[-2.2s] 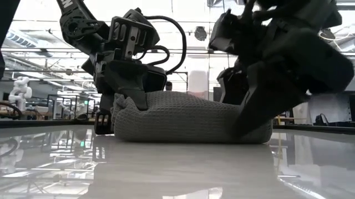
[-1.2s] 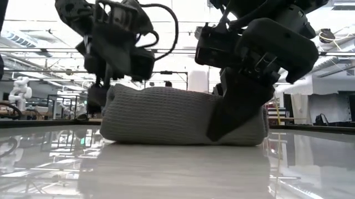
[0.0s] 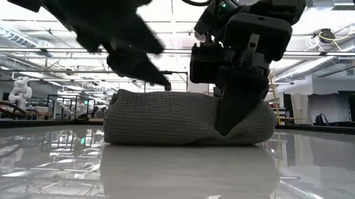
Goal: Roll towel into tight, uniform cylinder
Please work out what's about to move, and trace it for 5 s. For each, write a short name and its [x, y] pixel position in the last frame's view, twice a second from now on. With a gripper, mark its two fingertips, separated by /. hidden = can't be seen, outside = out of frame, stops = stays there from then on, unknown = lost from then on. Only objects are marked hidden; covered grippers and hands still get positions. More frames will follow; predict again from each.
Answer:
gray waffle-weave towel: [189, 118] [188, 122] [184, 119] [180, 116] [175, 114] [168, 114] [160, 116] [165, 120] [181, 122] [185, 121] [185, 121]
robot's left gripper: [166, 82]/[159, 47] [140, 136]/[121, 139] [132, 140]/[121, 142] [111, 131]/[101, 129] [115, 126]/[105, 123] [115, 123]/[109, 117] [102, 126]/[94, 120] [108, 132]/[101, 129] [134, 130]/[129, 129] [114, 107]/[94, 89] [135, 93]/[111, 86]
robot's right gripper: [224, 143]/[223, 147] [222, 141]/[222, 145] [216, 136]/[217, 141] [252, 66]/[236, 95] [251, 35]/[228, 65] [232, 80]/[216, 93] [220, 109]/[210, 108] [205, 132]/[201, 133] [223, 137]/[225, 145] [239, 140]/[232, 145] [239, 139]/[231, 144]

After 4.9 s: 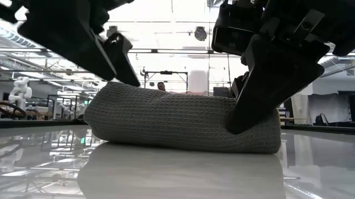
gray waffle-weave towel: [185, 121] [185, 121] [193, 117] [196, 117] [194, 118] [193, 116] [194, 113] [186, 116] [174, 117] [164, 117] [156, 120]
robot's left gripper: [137, 85]/[110, 74] [132, 99]/[122, 96] [132, 102]/[130, 101] [138, 100]/[138, 98] [137, 112]/[137, 110] [134, 105]/[134, 102] [129, 93]/[129, 90] [118, 109]/[118, 107] [111, 116]/[111, 113] [103, 124]/[103, 122] [105, 123]/[105, 121]
robot's right gripper: [239, 140]/[232, 144] [239, 140]/[231, 144] [262, 91]/[248, 105] [272, 53]/[258, 76] [253, 85]/[247, 96] [247, 117]/[247, 118] [267, 106]/[267, 107] [259, 97]/[259, 98] [243, 84]/[244, 96] outside/[251, 41] [225, 85]/[212, 95]

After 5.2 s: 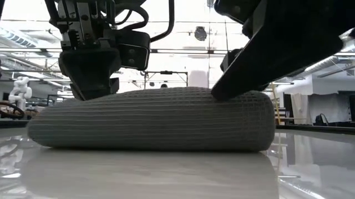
gray waffle-weave towel: [153, 121] [149, 119] [147, 119] [148, 119] [150, 120] [153, 122] [150, 124] [145, 116] [156, 104] [169, 108] [159, 109]
robot's left gripper: [105, 124]/[105, 120] [101, 78]/[98, 45] [93, 66]/[58, 8] [80, 143]/[11, 139] [69, 148]/[36, 151] [72, 149]/[47, 152] [68, 153]/[44, 151] [54, 112]/[37, 101] [40, 103]/[32, 94] [76, 110]/[73, 101] [84, 107]/[84, 99]
robot's right gripper: [217, 96]/[204, 108] [215, 111]/[203, 121] [216, 107]/[204, 122] [222, 109]/[209, 122] [284, 65]/[239, 89] [255, 100]/[224, 112] [242, 146]/[221, 149] [247, 119]/[244, 123] [256, 69]/[253, 82] [258, 92]/[255, 105] [261, 65]/[255, 98]

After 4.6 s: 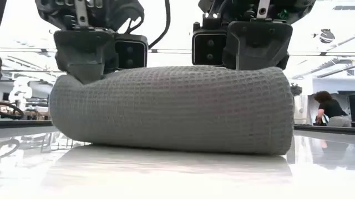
gray waffle-weave towel: [172, 109] [158, 110] [157, 112] [160, 113] [156, 116] [152, 118] [152, 120] [155, 123] [155, 122] [144, 123] [138, 123]
robot's left gripper: [78, 104]/[76, 95] [79, 114]/[79, 106] [90, 110]/[93, 101] [93, 110]/[97, 103] [90, 91]/[99, 69] [135, 46]/[129, 2] [149, 84]/[145, 71] [146, 129]/[146, 128] [134, 139]/[135, 137] [131, 138]/[133, 136] [119, 90]/[119, 87]
robot's right gripper: [259, 91]/[256, 104] [269, 48]/[260, 90] outside/[222, 23] [157, 73]/[157, 73] [154, 113]/[154, 113] [152, 117]/[152, 117] [153, 116]/[153, 116] [163, 117]/[163, 117] [183, 55]/[183, 55] [139, 101]/[139, 101] [129, 127]/[129, 127]

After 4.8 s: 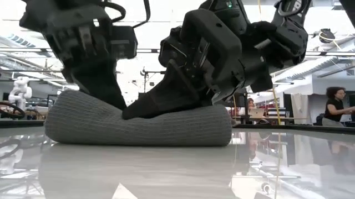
gray waffle-weave towel: [138, 123] [138, 123] [139, 126] [140, 126] [139, 126] [139, 125] [139, 125] [140, 125] [145, 122] stops
robot's left gripper: [124, 121]/[124, 119] [129, 44]/[128, 39] [120, 140]/[120, 139] [117, 123]/[117, 122] [140, 75]/[139, 71] [136, 117]/[135, 114] [128, 121]/[127, 117] [125, 121]/[124, 121] [136, 51]/[135, 50] outside outside
robot's right gripper: [128, 124]/[128, 124] [129, 125]/[129, 125] [130, 126]/[130, 126] [143, 94]/[143, 94] [146, 117]/[146, 117] [154, 126]/[154, 126] [154, 127]/[154, 127] [155, 126]/[155, 126] [160, 71]/[160, 71] outside outside

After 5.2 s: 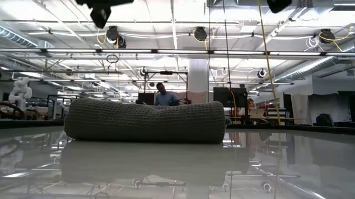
robot's left gripper: outside [125, 23]/[125, 23] [110, 40]/[110, 40] [95, 52]/[95, 52] [91, 56]/[91, 56] [88, 50]/[88, 50] [89, 59]/[88, 58] [92, 62]/[92, 62] [89, 61]/[89, 61] [90, 61]/[90, 61] [93, 62]/[93, 62]
robot's right gripper: outside outside [269, 17]/[269, 17] [275, 50]/[275, 50] [272, 49]/[272, 49] [278, 41]/[278, 41] [283, 48]/[283, 48] [285, 44]/[285, 44] [283, 46]/[283, 46] stops

